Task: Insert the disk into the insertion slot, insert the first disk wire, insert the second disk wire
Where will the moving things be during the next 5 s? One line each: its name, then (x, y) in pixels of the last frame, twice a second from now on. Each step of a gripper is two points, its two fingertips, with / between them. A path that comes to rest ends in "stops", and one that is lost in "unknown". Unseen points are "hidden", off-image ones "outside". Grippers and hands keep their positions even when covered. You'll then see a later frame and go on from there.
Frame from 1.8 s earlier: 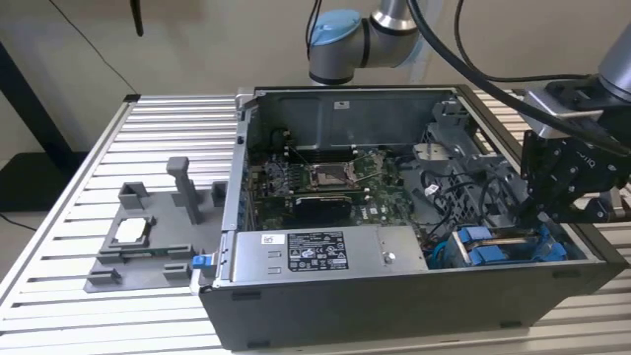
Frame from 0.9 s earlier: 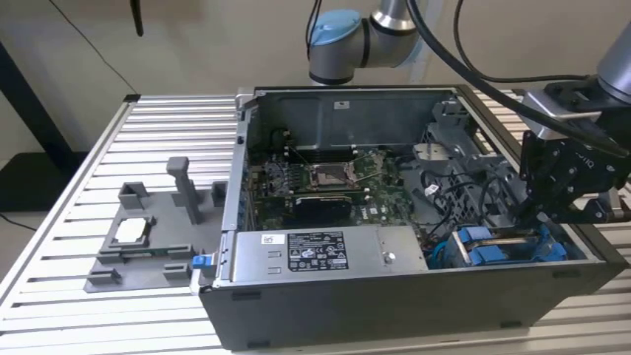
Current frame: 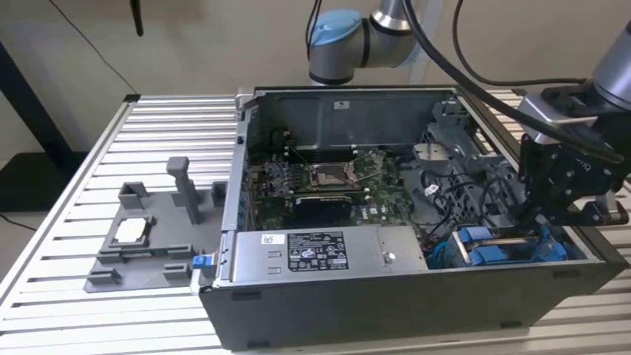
gripper: (522, 221)/(526, 227) (521, 222)/(525, 228) (520, 221)/(524, 227) (520, 221)/(524, 227) (517, 224)/(521, 230) (516, 224)/(521, 231) (520, 215)/(528, 226) (525, 208)/(533, 219) (531, 200)/(539, 211) (536, 192)/(544, 203) (533, 184)/(542, 196)

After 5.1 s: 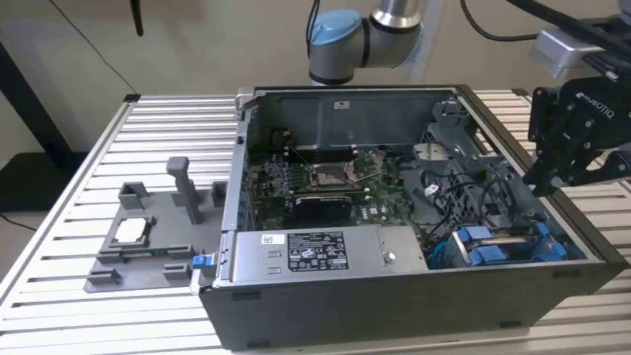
gripper: (531, 183)/(540, 194) (519, 178)/(527, 189) (507, 175)/(515, 186) (499, 173)/(506, 184) (491, 171)/(499, 182) (486, 170)/(493, 181) (485, 168)/(492, 179) (479, 167)/(486, 177) (471, 166)/(478, 176) stops

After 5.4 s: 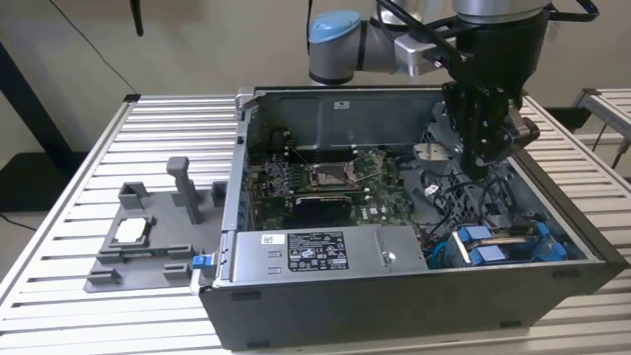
black disk cable with white label: (448, 195) (448, 195) (448, 195) (448, 195) (448, 195) (448, 195) (449, 195) (451, 195) (453, 196) (458, 197) (464, 198)
gripper: (470, 169)/(478, 177) (473, 171)/(476, 175) (473, 173)/(477, 177) (472, 174)/(480, 181) (470, 174)/(478, 182) (470, 176)/(478, 184) (471, 180)/(475, 183) (472, 181)/(475, 184) (478, 185)/(481, 188) (488, 192)/(491, 195) (498, 199)/(502, 203)

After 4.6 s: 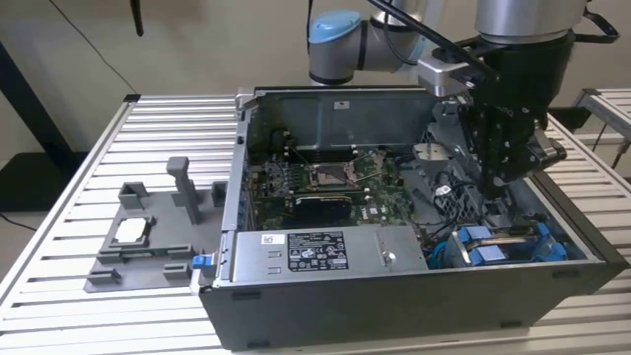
gripper: (490, 193)/(493, 197) (500, 201)/(504, 204) (510, 207)/(514, 211) (513, 212)/(517, 215) (511, 215)/(515, 219) (506, 211)/(509, 215) (505, 215)/(508, 219) (502, 218)/(505, 222) stops

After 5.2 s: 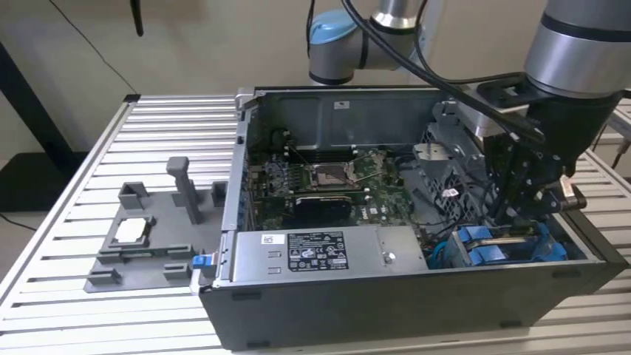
gripper: (499, 218)/(502, 222) (500, 220)/(502, 224) (500, 222)/(503, 225) (500, 223)/(503, 227) (500, 225)/(502, 229) (498, 227)/(502, 232) (497, 224)/(503, 233) (501, 219)/(506, 228) (505, 212)/(511, 222) (508, 207)/(515, 216) (511, 202)/(518, 211)

